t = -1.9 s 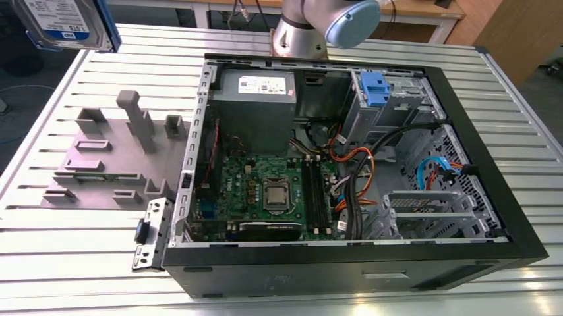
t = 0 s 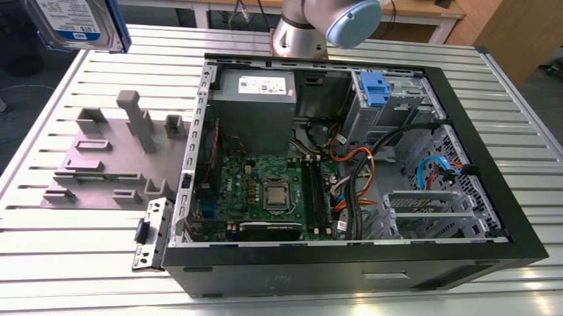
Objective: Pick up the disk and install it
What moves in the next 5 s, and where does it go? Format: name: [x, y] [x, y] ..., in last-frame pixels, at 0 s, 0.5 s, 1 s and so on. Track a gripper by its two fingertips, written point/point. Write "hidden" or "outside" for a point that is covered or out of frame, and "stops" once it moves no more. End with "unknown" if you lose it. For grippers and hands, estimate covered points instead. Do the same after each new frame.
hard disk in blue caddy: [71, 9] [74, 9] [77, 10] [79, 10] [81, 10] [82, 10] [82, 10] [81, 11] [79, 13] [82, 13] [86, 13]

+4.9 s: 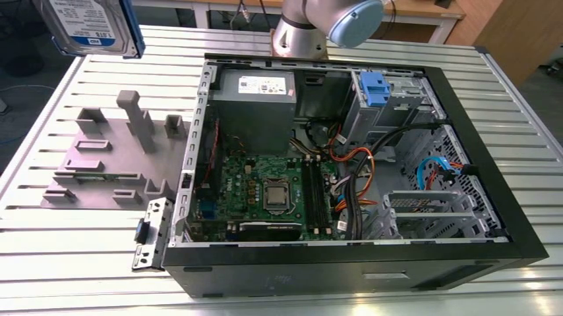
hard disk in blue caddy: [85, 13] [91, 13] [96, 14] [101, 14] [106, 14] [111, 14] [115, 14] [119, 14] stops

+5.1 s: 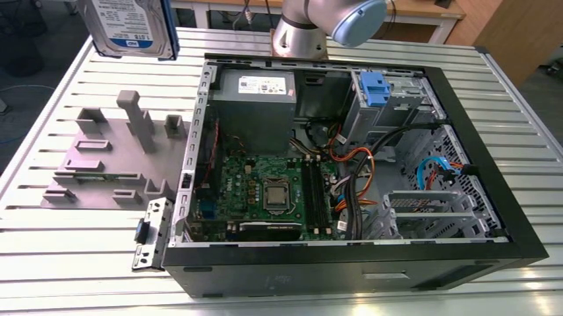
hard disk in blue caddy: [123, 15] [127, 15] [129, 15] [130, 17] [130, 18] [128, 22] [128, 26] [132, 27] [136, 28] [140, 29] [144, 30]

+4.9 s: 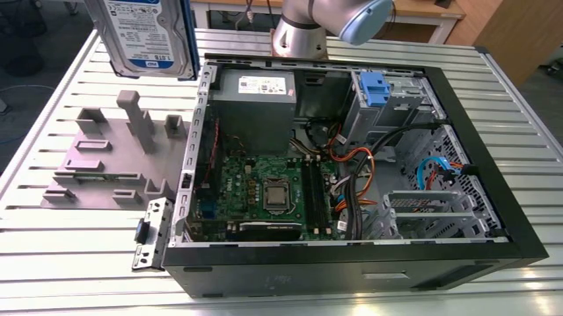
hard disk in blue caddy: [143, 30] [146, 30] [149, 30] [151, 30] [154, 30] [157, 30] [162, 30] [166, 30] [169, 30] [173, 30] [177, 30]

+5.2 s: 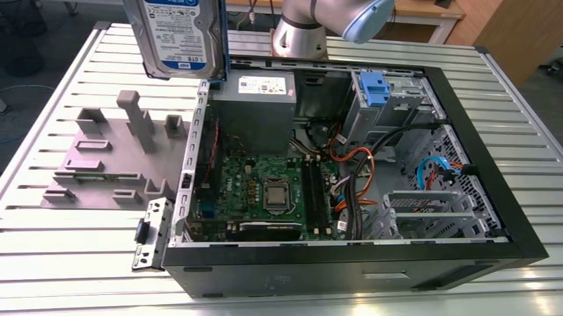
hard disk in blue caddy: [179, 31] [179, 32] [180, 33] [184, 33] [188, 33] [192, 33] [195, 33] [196, 35] [201, 38] [213, 39] [227, 39]
robot gripper: outside outside outside outside outside outside outside outside [162, 4]/[167, 0] [171, 5]/[176, 0] [188, 7]/[193, 0]

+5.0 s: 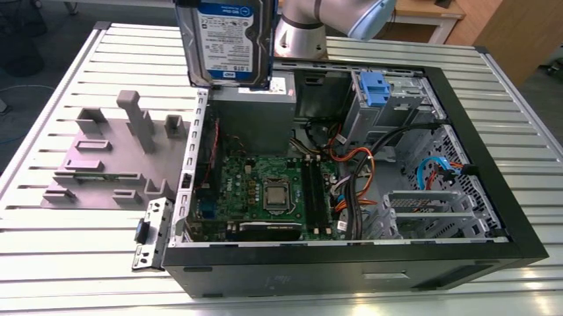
hard disk in blue caddy: [227, 39] [235, 40] [239, 41] [240, 43] [249, 45] [259, 47] [273, 48] [290, 49] [300, 50] [309, 52] [314, 53]
robot gripper: [188, 7]/[193, 0] [196, 8]/[200, 1] [201, 9]/[205, 2] [203, 11]/[207, 3] [213, 13]/[216, 5] [223, 16]/[226, 7] [240, 18]/[242, 8] [258, 19]/[260, 9] [270, 21]/[271, 12] [280, 24]/[280, 14] [287, 26]/[287, 16]

